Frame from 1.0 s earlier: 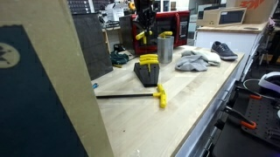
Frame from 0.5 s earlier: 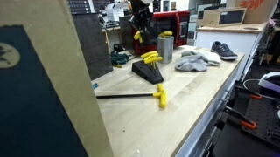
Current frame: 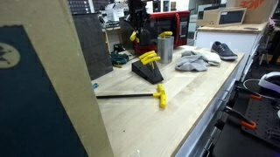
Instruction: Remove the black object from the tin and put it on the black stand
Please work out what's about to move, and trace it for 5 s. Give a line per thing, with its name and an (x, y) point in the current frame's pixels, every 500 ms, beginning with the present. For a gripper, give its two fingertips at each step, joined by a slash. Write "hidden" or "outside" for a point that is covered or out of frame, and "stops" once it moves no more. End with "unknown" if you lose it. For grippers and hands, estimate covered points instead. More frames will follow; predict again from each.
large yellow T-handle hex key: (138, 44) (136, 45) (142, 44) (144, 44) (144, 44) (144, 44) (144, 44) (143, 44) stops
black stand with hex keys: (147, 70) (147, 70) (148, 70) (148, 71) (148, 71) (148, 71) (148, 71) (146, 71) (145, 72) (142, 73) (140, 74)
gripper: (138, 38)/(138, 38) (134, 37)/(134, 37) (146, 37)/(146, 37) (144, 36)/(144, 36) (141, 35)/(141, 35) (146, 38)/(146, 38) (151, 40)/(151, 40) (146, 40)/(146, 40) (143, 40)/(142, 41) (136, 40)/(136, 40) (130, 39)/(130, 39)

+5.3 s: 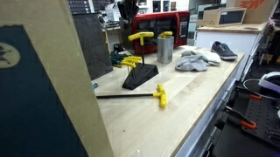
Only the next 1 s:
gripper: (126, 30)/(126, 30) (135, 5)/(134, 5) outside

